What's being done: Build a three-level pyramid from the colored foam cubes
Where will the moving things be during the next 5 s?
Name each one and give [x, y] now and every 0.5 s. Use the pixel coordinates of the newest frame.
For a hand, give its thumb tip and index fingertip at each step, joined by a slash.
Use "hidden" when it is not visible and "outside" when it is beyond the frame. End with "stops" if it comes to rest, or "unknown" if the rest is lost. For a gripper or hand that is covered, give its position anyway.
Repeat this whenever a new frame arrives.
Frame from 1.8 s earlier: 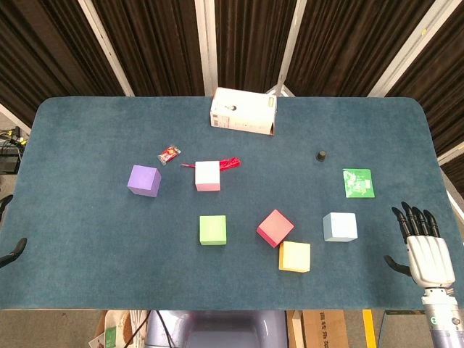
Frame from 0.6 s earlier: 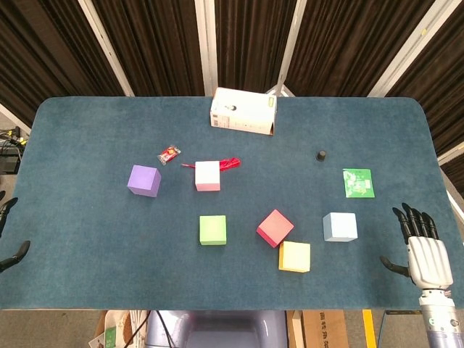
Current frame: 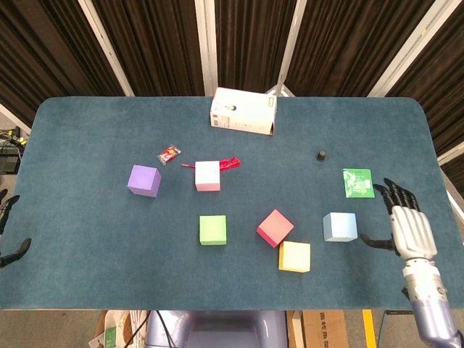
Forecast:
left robot hand: [30, 239]/[19, 196] [11, 233]/[0, 194] [11, 232]/[0, 193] [11, 232]/[0, 193] [8, 232]/[0, 193] [8, 232]/[0, 193] [7, 232]/[0, 193] stops
right robot hand: [361, 236]/[374, 186] [312, 239]/[318, 191] [286, 241]/[295, 194] [266, 241]/[277, 196] [265, 237]/[279, 193] [265, 238]/[279, 195] [266, 240]/[280, 200] [268, 240]/[281, 203] [269, 242]/[279, 208] [267, 241]/[279, 210] [263, 237]/[273, 204]

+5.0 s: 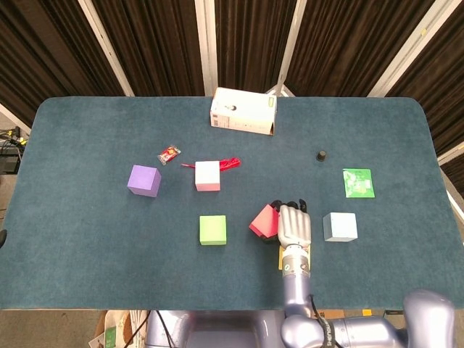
red foam cube: [268, 223] [251, 206] [243, 188] [242, 178] [241, 174] [238, 176] [235, 174] stops
right robot hand: [263, 237]/[273, 204] [254, 223]/[248, 186] [247, 204]/[239, 168] [246, 192]/[238, 159] [244, 186]/[236, 154] [241, 187]/[233, 156] [238, 186]/[230, 155] [235, 187]/[226, 156] stops

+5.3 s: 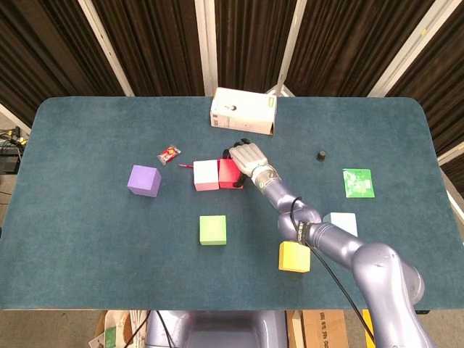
right robot hand: [234, 185]/[225, 155] [233, 183]/[222, 155] [235, 185]/[223, 156] [235, 187]/[223, 158] [231, 189]/[220, 159] [231, 191]/[220, 160] [233, 189]/[220, 160] [232, 189]/[219, 159] [228, 189]/[217, 158] [228, 190]/[217, 158] [234, 196]/[220, 161]

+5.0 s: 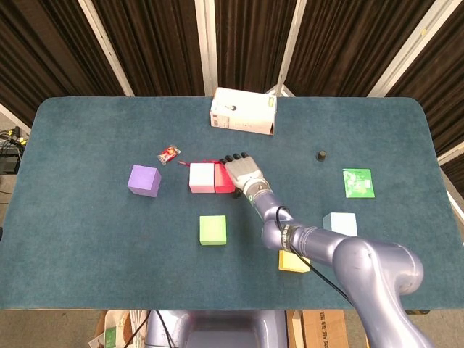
left robot hand: [1, 228]/[0, 190] [7, 229]/[0, 189] [14, 232]/[0, 189] [30, 233]/[17, 186] [57, 215]/[64, 164] [79, 210]/[91, 162] [95, 204]/[107, 158] [106, 198]/[120, 154] [126, 194]/[142, 155] [140, 196]/[154, 161] [142, 194]/[155, 161]
right robot hand: [234, 196]/[220, 161] [279, 199]/[269, 158] [341, 204]/[339, 159] [378, 243]/[386, 200] [378, 248]/[384, 205] [379, 251]/[382, 208] [383, 246]/[387, 203] [386, 245]/[393, 201] stops

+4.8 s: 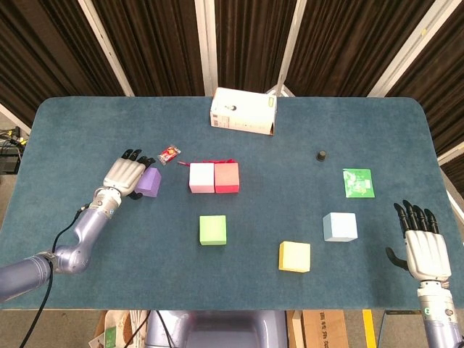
purple foam cube: [144, 181] [144, 181] [144, 181] [144, 180] [147, 177] [162, 171] [169, 173] [174, 175] [175, 176] stops
left robot hand: [141, 195]/[155, 161] [143, 192]/[155, 162] [140, 192]/[152, 162] [140, 191]/[149, 164] [142, 188]/[150, 161] [158, 182]/[162, 154] [166, 184]/[169, 156] [170, 186]/[174, 159] [173, 186]/[175, 159] [174, 187]/[178, 160] [176, 187]/[180, 161]
right robot hand: [387, 249]/[394, 204] [388, 249]/[396, 204] [386, 249]/[394, 205] [386, 250]/[393, 205] [387, 249]/[396, 205] [392, 249]/[402, 204] stops

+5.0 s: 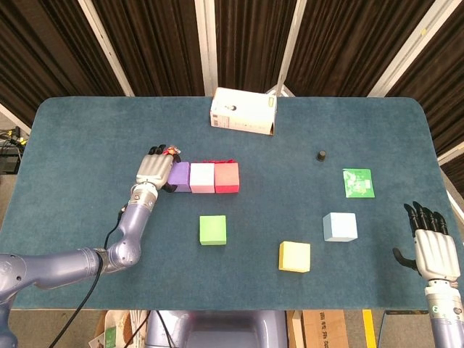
left robot hand: [176, 187]/[180, 161] [176, 189]/[179, 162] [176, 187]/[179, 161] [177, 188]/[180, 161] [178, 188]/[182, 161] [179, 189]/[182, 162] [178, 188]/[182, 160] [175, 188]/[181, 155] [171, 190]/[178, 152] [175, 191]/[181, 153] [181, 191]/[187, 153]

